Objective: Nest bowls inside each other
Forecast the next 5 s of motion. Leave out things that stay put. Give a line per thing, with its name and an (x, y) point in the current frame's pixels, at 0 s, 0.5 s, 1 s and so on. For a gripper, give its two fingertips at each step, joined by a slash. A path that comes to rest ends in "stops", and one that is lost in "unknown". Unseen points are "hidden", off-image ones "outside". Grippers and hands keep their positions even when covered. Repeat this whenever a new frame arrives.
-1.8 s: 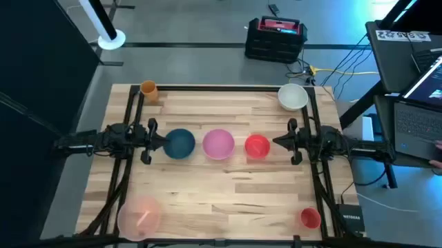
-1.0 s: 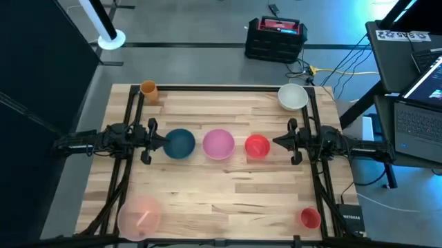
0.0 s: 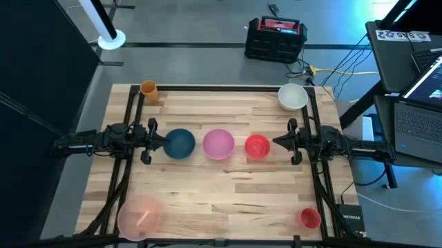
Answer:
white bowl: (293, 97) (293, 97) (293, 97) (293, 97) (293, 97) (293, 97) (291, 97) hidden (222, 136) stops
robot's left gripper: (171, 142)/(171, 142) (171, 142)/(171, 142) (171, 136)/(171, 136) (171, 132)/(171, 132) stops
robot's right gripper: (273, 140)/(273, 140) (273, 133)/(273, 133) (284, 101)/(284, 101) (288, 91)/(289, 91) (284, 97)/(288, 94) (282, 107)/(287, 103) (276, 110)/(278, 108) (249, 116)/(249, 116) (226, 140)/(226, 140) (217, 152)/(217, 152) (219, 153)/(219, 152)

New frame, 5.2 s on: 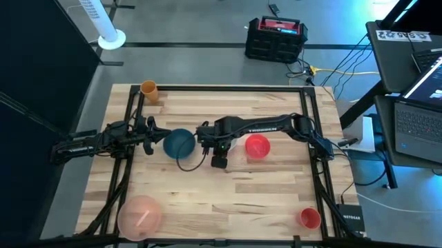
white bowl: (221, 138) (221, 138) (221, 138) (221, 138) (221, 138) (221, 138) (221, 138) (221, 138) (221, 138) (215, 136) (194, 133)
dark blue bowl: (179, 143) (179, 143) (179, 143) (179, 143) (182, 141) (195, 130) (208, 124) (217, 133) (221, 137) (215, 135) (194, 132)
magenta pink bowl: (220, 143) (220, 142) (220, 142) (220, 142) (220, 142) (220, 142) (220, 142) (220, 142) (220, 142) (215, 139) (194, 136)
robot's left gripper: (171, 132)/(171, 132) (171, 137)/(171, 138) (180, 140)/(180, 148) (182, 154)/(181, 162) (186, 154)/(186, 159) (191, 150)/(191, 150) (213, 139)/(213, 139) (220, 150)/(220, 150) (219, 151)/(219, 151) (211, 151)/(211, 151) (194, 149)/(194, 149)
robot's right gripper: (219, 154)/(219, 151) (214, 143)/(215, 137) (237, 114)/(240, 107) (269, 112)/(274, 105) (274, 121)/(278, 114) (275, 126)/(279, 120) (276, 142)/(281, 137) (277, 144)/(282, 139) stops

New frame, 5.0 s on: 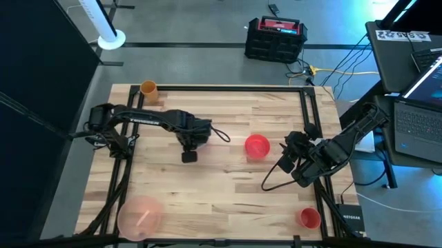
small red bowl: (257, 147) (257, 147) (257, 147) (257, 147) (257, 147) (257, 149) (255, 150) (240, 147) (217, 141) (194, 135) (188, 136)
robot's left gripper: (194, 149)/(194, 149) (192, 149)/(193, 151) (197, 144)/(197, 149) (199, 137)/(198, 143) (188, 132)/(189, 138) (183, 125)/(184, 131) (183, 124)/(184, 130) (172, 120)/(173, 126) (158, 113)/(159, 119) stops
robot's right gripper: (280, 143)/(285, 138) (280, 143)/(285, 138) (280, 143)/(285, 138) (262, 139)/(265, 134) (258, 151)/(260, 146) (259, 158)/(259, 153) (258, 161)/(258, 156) (229, 151)/(229, 151) (192, 134)/(192, 134) (192, 142)/(192, 142) (192, 143)/(192, 137)

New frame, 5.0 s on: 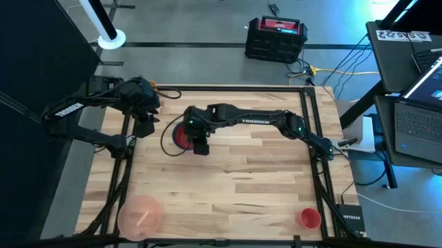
large translucent pink bowl: (139, 218) (139, 218) (139, 218) (139, 218) (139, 218) (141, 218) (170, 196) (207, 156) (226, 147) stops
robot's left gripper: (158, 113)/(159, 119) (156, 134)/(156, 141) (144, 177)/(142, 184) (147, 190)/(145, 197) (153, 196)/(150, 202) (156, 194)/(154, 199) (172, 178)/(172, 178) (208, 136)/(208, 136) (228, 130)/(228, 130) stops
robot's right gripper: (193, 142)/(193, 136) (220, 137)/(220, 130) (256, 123)/(259, 115) (272, 128)/(276, 121) (271, 130)/(275, 123) (270, 134)/(274, 127) (270, 143)/(274, 137) (269, 162)/(273, 156) (270, 165)/(274, 160) stops

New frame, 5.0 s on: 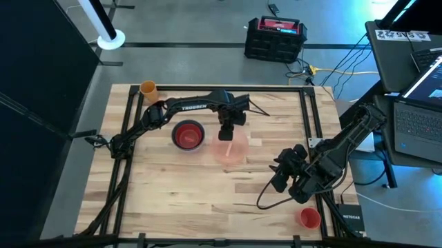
white bowl: (189, 136) (189, 136) (189, 136) (189, 136) (189, 136) (189, 136) (188, 137) (195, 136) (204, 136) (213, 135) (223, 142)
dark blue bowl: (189, 135) (189, 135) (189, 135) (189, 135) (189, 135) (189, 135) (188, 136) (195, 135) (203, 134) (212, 134) (222, 142)
magenta pink bowl: (189, 138) (189, 138) (189, 138) (189, 138) (189, 138) (189, 138) (189, 139) (196, 139) (205, 138) (213, 138) (223, 144)
small red bowl: (189, 136) (189, 136) (189, 136) (189, 136) (189, 136) (189, 136) (188, 136) (195, 135) (204, 133) (213, 132) (223, 140)
robot's left gripper: (231, 129)/(231, 131) (221, 120)/(219, 125) (195, 116)/(193, 121) (202, 115)/(199, 119) (198, 119)/(195, 122) (199, 118)/(195, 122) (198, 124)/(195, 127) (199, 127)/(198, 128) (198, 120)/(197, 121) (216, 118)/(215, 119) (230, 126)/(229, 127)

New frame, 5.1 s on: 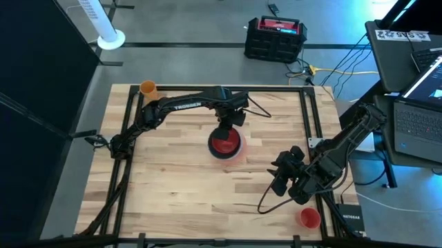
robot's left gripper: (231, 127)/(230, 129) (232, 130)/(232, 132) (232, 129)/(230, 134) (218, 106)/(218, 112) (172, 70)/(176, 75) (155, 77)/(160, 81) (154, 85)/(159, 88) (152, 86)/(156, 88) (152, 88)/(156, 90) (164, 101)/(164, 101) (178, 128)/(178, 128)
robot's right gripper: (268, 170)/(271, 164) (268, 171)/(271, 165) (268, 171)/(272, 165) (269, 169)/(272, 164) (268, 170)/(271, 164) (268, 166)/(272, 161) (269, 166)/(273, 161) (269, 166)/(273, 161) (268, 167)/(272, 162) (268, 166)/(272, 160) (270, 156)/(274, 151)

